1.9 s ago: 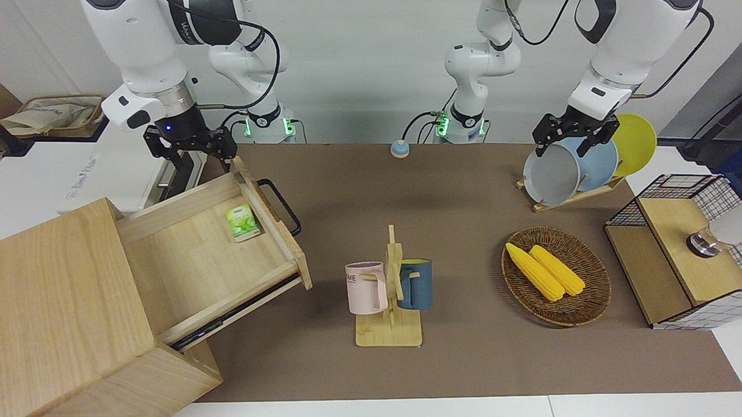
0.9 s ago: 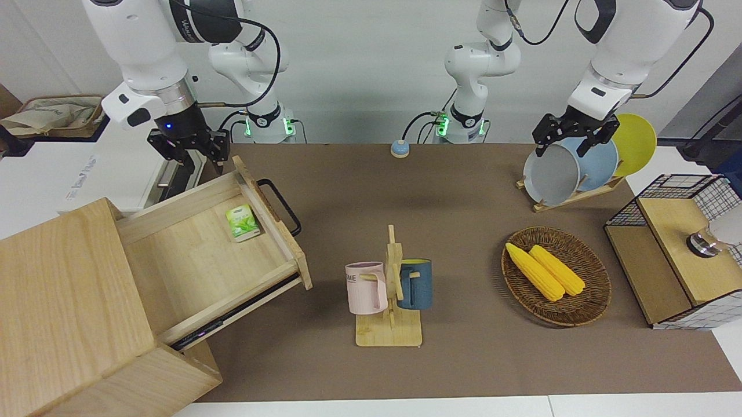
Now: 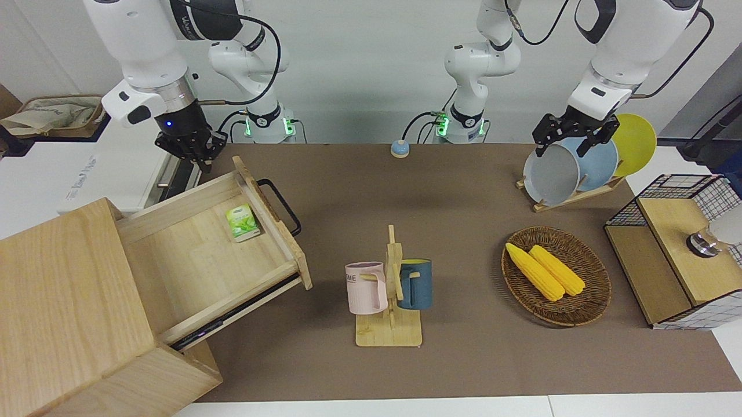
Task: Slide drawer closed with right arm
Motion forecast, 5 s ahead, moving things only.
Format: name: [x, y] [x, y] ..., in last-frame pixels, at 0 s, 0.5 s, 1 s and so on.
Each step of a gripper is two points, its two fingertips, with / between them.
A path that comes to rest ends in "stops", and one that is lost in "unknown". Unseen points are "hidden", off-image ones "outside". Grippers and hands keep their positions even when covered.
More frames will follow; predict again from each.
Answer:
wooden drawer with black handle: [209, 255] [209, 255] [209, 255] [209, 255] [209, 255] [209, 255] [209, 255] [209, 255] [209, 255] [209, 255] [194, 263]
small green box: [242, 222] [242, 222] [242, 222] [242, 222] [242, 222] [242, 222] [242, 222] [242, 222] [242, 222] [242, 222] [227, 230]
robot's right gripper: [209, 165]/[209, 165] [240, 151]/[241, 151] [284, 142]/[284, 142] [319, 148]/[319, 148] [336, 166]/[336, 166] [339, 186]/[340, 186] [336, 200]/[336, 201] [327, 207]/[328, 207] [314, 214]/[315, 214] [301, 220]/[302, 221] [286, 228]/[286, 228]

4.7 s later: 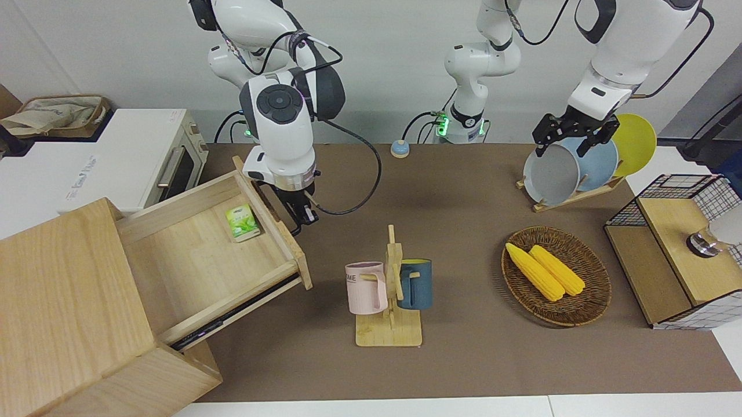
wooden drawer with black handle: [209, 255] [187, 266] [166, 278] [150, 288] [132, 298] [124, 302] [117, 306] [105, 313] stops
small green box: [242, 222] [219, 233] [196, 244] [177, 253] [159, 263] [151, 267] [142, 271] hidden hidden hidden hidden
robot's right gripper: [297, 222]/[297, 223] [280, 231]/[280, 231] [257, 238]/[258, 238] [231, 244]/[231, 244] [217, 248]/[218, 248] [205, 254]/[205, 254] [200, 254]/[200, 254] [185, 255]/[185, 255] [186, 255]/[186, 256] [205, 253]/[205, 254] [251, 227]/[251, 227]

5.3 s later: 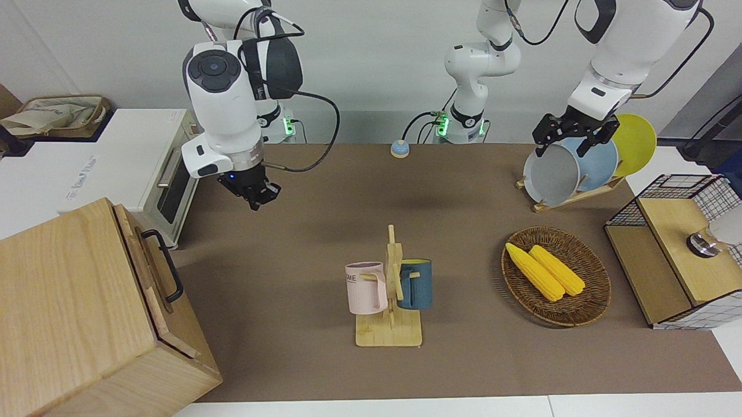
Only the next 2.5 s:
robot's right gripper: [256, 209]/[256, 209] [247, 182]/[247, 182] [235, 159]/[235, 159] [219, 154]/[220, 154] [209, 157]/[230, 155] [195, 155]/[237, 152]

